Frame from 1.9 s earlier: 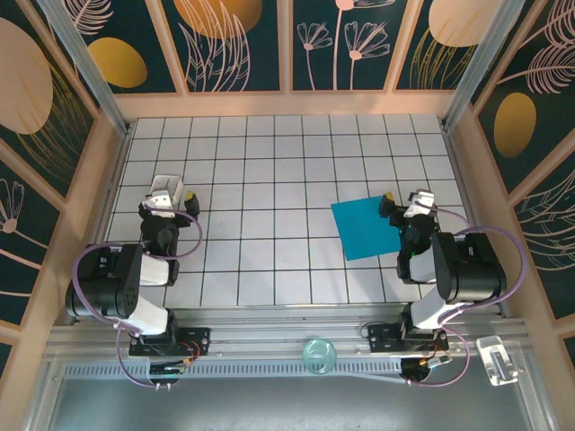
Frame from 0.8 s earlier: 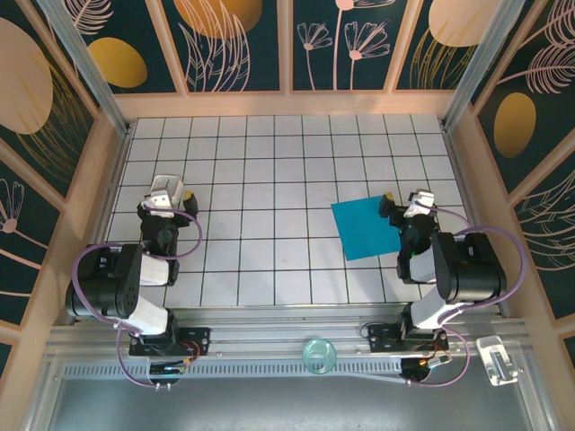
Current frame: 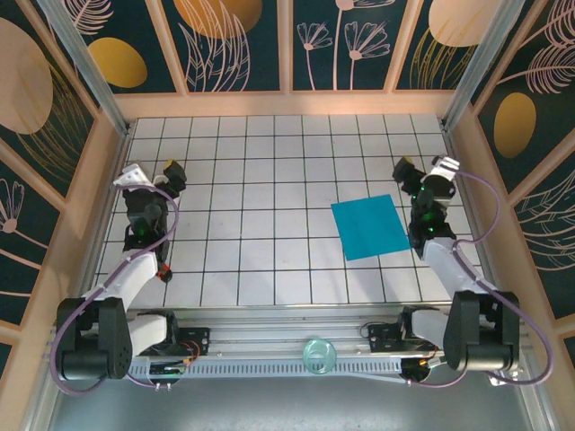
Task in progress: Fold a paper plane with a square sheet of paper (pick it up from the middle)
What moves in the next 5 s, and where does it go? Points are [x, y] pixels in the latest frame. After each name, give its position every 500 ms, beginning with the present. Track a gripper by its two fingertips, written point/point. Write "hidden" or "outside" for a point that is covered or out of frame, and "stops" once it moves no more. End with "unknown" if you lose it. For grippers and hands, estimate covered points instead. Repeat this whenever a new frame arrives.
blue square paper sheet: [369, 226] [369, 226] [367, 226] [290, 222] [279, 222] [279, 222] [279, 222] [279, 222] [279, 222] [279, 222] [292, 217]
robot's left gripper: [141, 176]/[170, 162] [213, 187]/[241, 180] [220, 195]/[248, 188] [211, 195]/[240, 188] [243, 198]/[274, 200] [265, 214]/[292, 229] [262, 210]/[286, 226] [266, 214]/[290, 229] [267, 215]/[290, 230] [269, 217]/[289, 229] [280, 219]/[288, 223]
robot's right gripper: [407, 160]/[434, 173] [351, 217]/[368, 220] [344, 221]/[358, 223] [276, 222]/[287, 220] [333, 180]/[352, 184] [364, 190]/[388, 199] [365, 198]/[390, 207] stops

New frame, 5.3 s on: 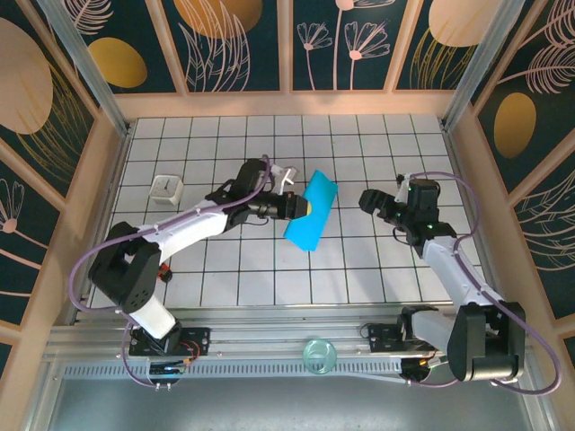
blue square paper sheet: [311, 210] [298, 229] [290, 241] stops
robot's left gripper: [307, 209]/[310, 209] [288, 239]/[292, 236] [282, 242]/[289, 238] [277, 239]/[290, 235] [268, 238]/[286, 234] [272, 242]/[282, 240] stops
robot's right gripper: [363, 198]/[386, 207] [314, 220]/[330, 222] [294, 220]/[302, 222] [292, 221]/[299, 223] [288, 221]/[293, 223] [285, 219]/[291, 221] [300, 209]/[309, 210] [304, 217]/[314, 219] [310, 218]/[320, 220] [305, 225]/[312, 226] [305, 225]/[311, 226]

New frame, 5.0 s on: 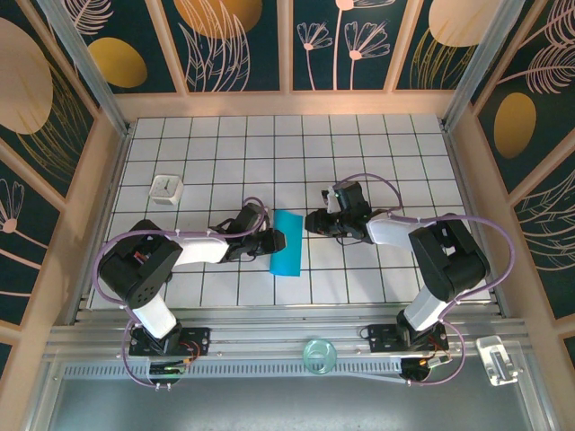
robot's left gripper: [275, 245]/[283, 243] [275, 245]/[283, 243] [275, 245]/[283, 243] [275, 245]/[283, 244] [275, 245]/[283, 244] [275, 245]/[283, 244] [275, 244]/[286, 242] [268, 236]/[281, 233] [274, 238]/[277, 238] [277, 225]/[281, 224] [271, 221]/[275, 220]
robot's right gripper: [305, 225]/[311, 226] [301, 231]/[304, 232] [301, 232]/[303, 232] [301, 232]/[303, 233] [300, 232]/[302, 232] [296, 237]/[296, 237] stops

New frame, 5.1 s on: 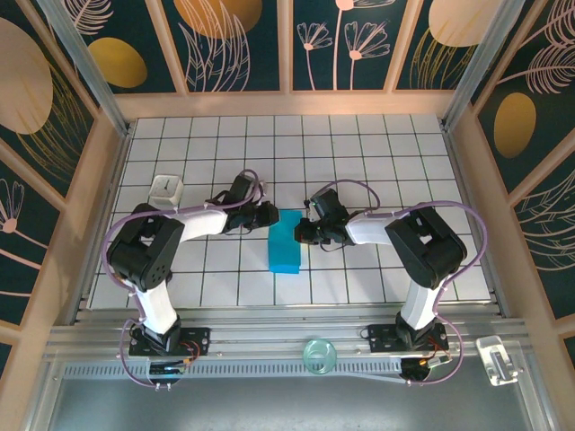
robot's left gripper: [273, 218]/[277, 217] [273, 215]/[276, 214] [277, 229]/[281, 227] [270, 248]/[273, 247] [269, 264]/[271, 263] [267, 264]/[269, 263] [272, 249]/[275, 248] [271, 242]/[273, 241] [268, 241]/[270, 240] [275, 237]/[277, 236] [274, 241]/[275, 241]

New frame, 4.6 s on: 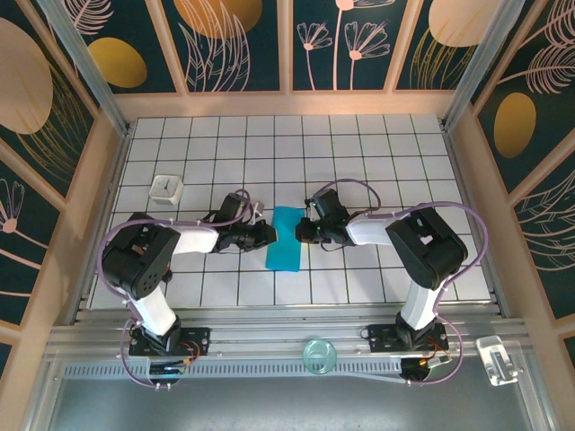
robot's left gripper: [275, 239]/[277, 238] [274, 241]/[274, 241] [273, 243]/[276, 242] [273, 248]/[273, 247] [272, 248]/[272, 248] [272, 249]/[272, 249] [272, 249]/[272, 249] [272, 249]/[272, 249] [272, 251]/[272, 251] [272, 249]/[273, 249] [274, 246]/[274, 246]
robot's right gripper: [299, 235]/[299, 235] [299, 235]/[299, 235] [299, 235]/[299, 235] [299, 235]/[299, 235] [300, 231]/[300, 231] [280, 224]/[280, 224] [271, 234]/[271, 234] [269, 233]/[269, 233] [271, 229]/[271, 229] [275, 218]/[275, 218] [274, 213]/[274, 213]

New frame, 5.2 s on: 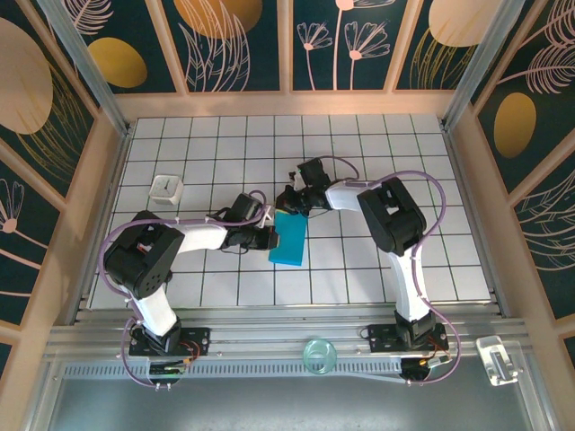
robot's left gripper: [274, 245]/[274, 245] [274, 243]/[275, 243] [275, 242]/[275, 243] [275, 242]/[275, 242] [274, 242]/[275, 243] [274, 243]/[275, 243] [272, 243]/[274, 243] [270, 237]/[272, 236] [277, 237]/[277, 237] [277, 232]/[278, 232] [275, 237]/[275, 237]
robot's right gripper: [277, 208]/[277, 208] [278, 203]/[278, 203] [280, 198]/[280, 198] [298, 185]/[298, 185] [283, 204]/[283, 204] [277, 214]/[277, 214] stops

